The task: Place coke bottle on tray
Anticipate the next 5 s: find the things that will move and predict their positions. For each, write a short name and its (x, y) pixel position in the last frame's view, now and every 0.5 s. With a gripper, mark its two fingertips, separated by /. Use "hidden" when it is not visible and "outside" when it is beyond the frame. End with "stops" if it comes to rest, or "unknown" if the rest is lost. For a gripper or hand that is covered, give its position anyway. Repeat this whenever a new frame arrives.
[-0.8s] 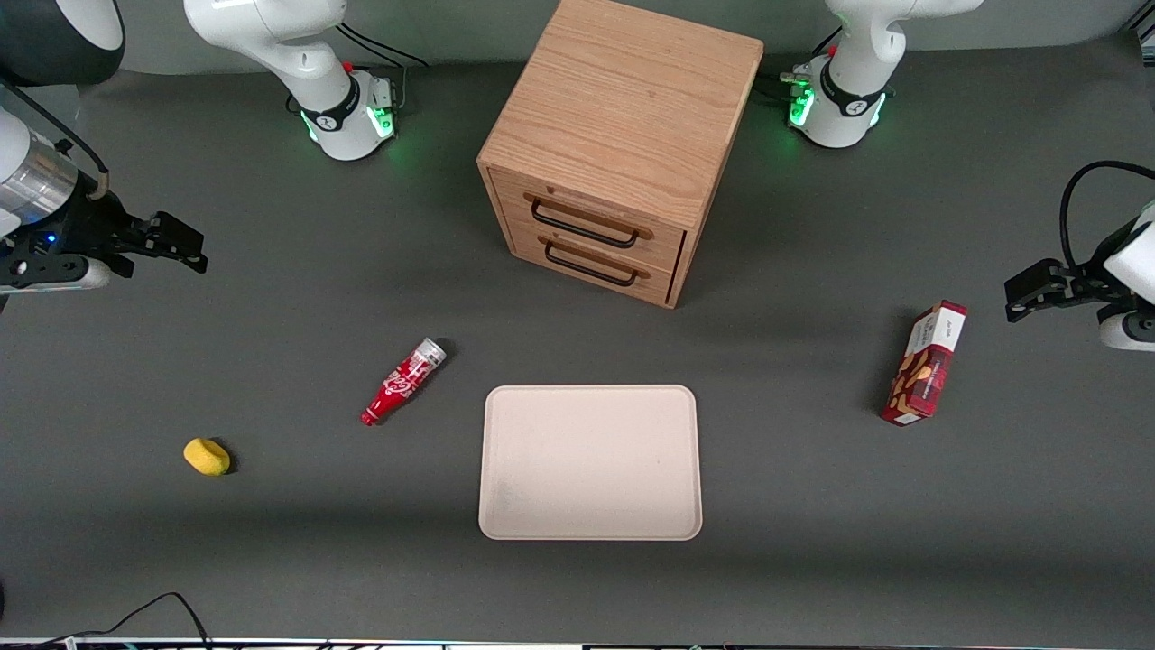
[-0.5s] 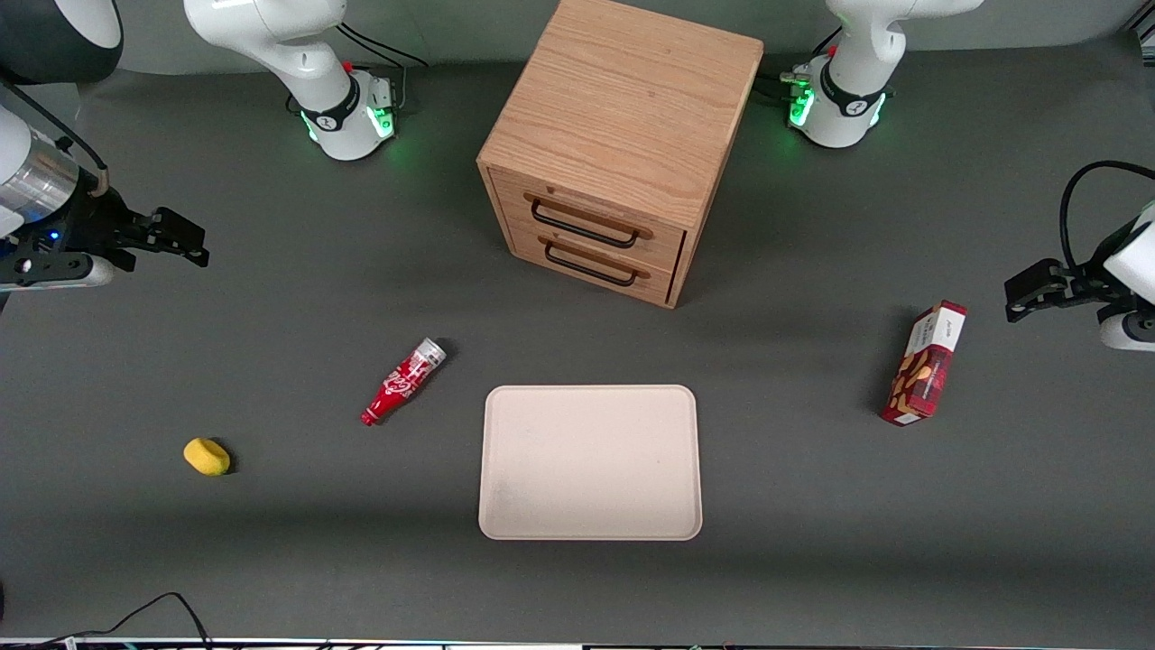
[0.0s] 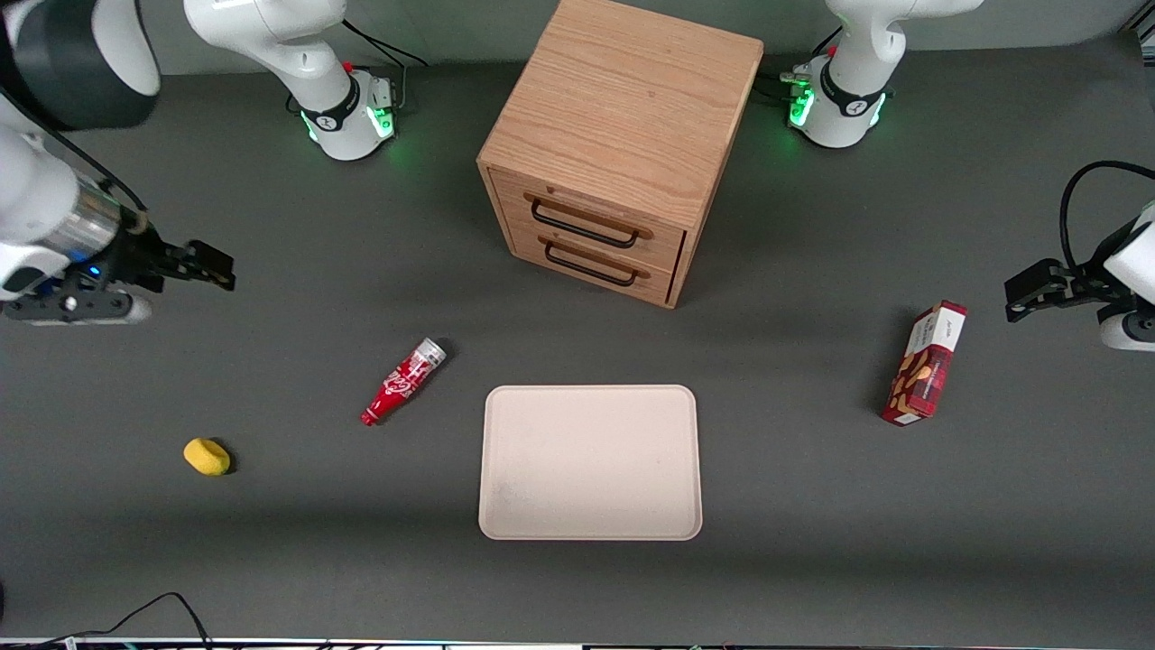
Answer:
red coke bottle: (404, 381) (404, 381) (404, 381) (404, 381) (404, 382) (402, 383) (402, 384) (390, 399) (410, 428) (477, 442) (507, 445)
gripper: (170, 288)/(234, 287) (278, 342)/(328, 360) (359, 363)/(397, 392) (380, 365)/(412, 395) (385, 367)/(415, 397) (399, 374)/(418, 393) (400, 375)/(418, 392) (390, 389)/(409, 407) (368, 420)/(397, 434) (477, 451)/(509, 452) (499, 444)/(528, 443)

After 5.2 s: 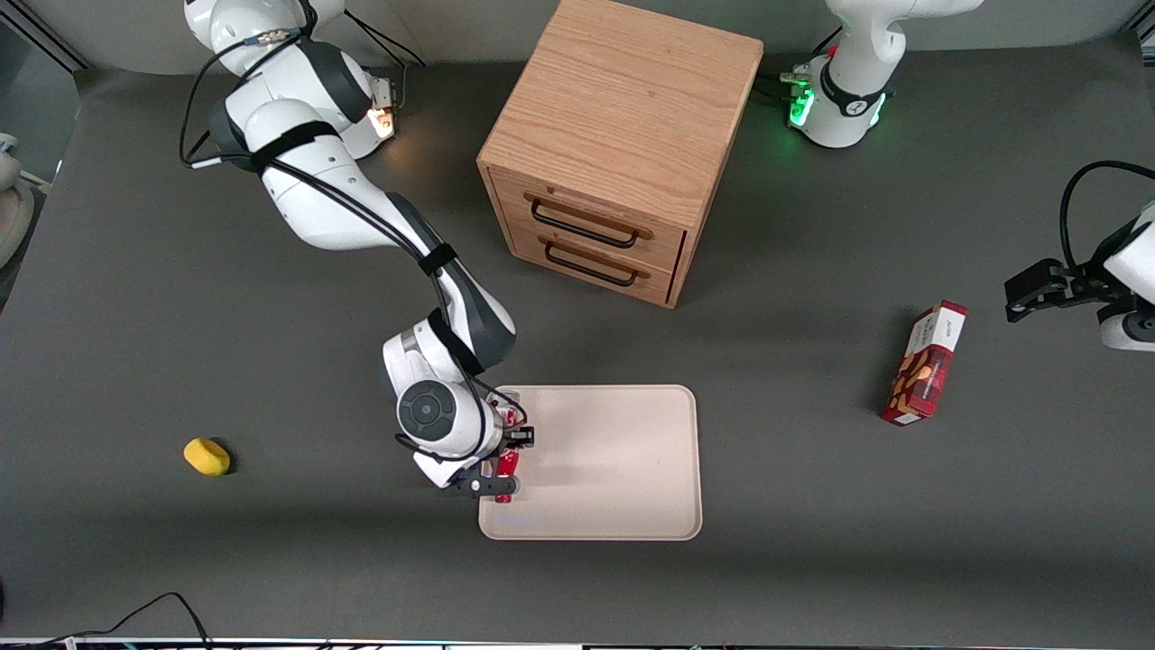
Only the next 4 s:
red coke bottle: (505, 446) (505, 446) (508, 448) (515, 448) (516, 448) (521, 448) (534, 448) (548, 447) (556, 446)
gripper: (494, 445)/(521, 444) (492, 449)/(520, 447) (483, 453)/(531, 450) (483, 453)/(531, 450) (485, 456)/(533, 454) (432, 454)/(489, 452) (299, 403)/(362, 399) (199, 321)/(262, 321) (147, 265)/(207, 268)

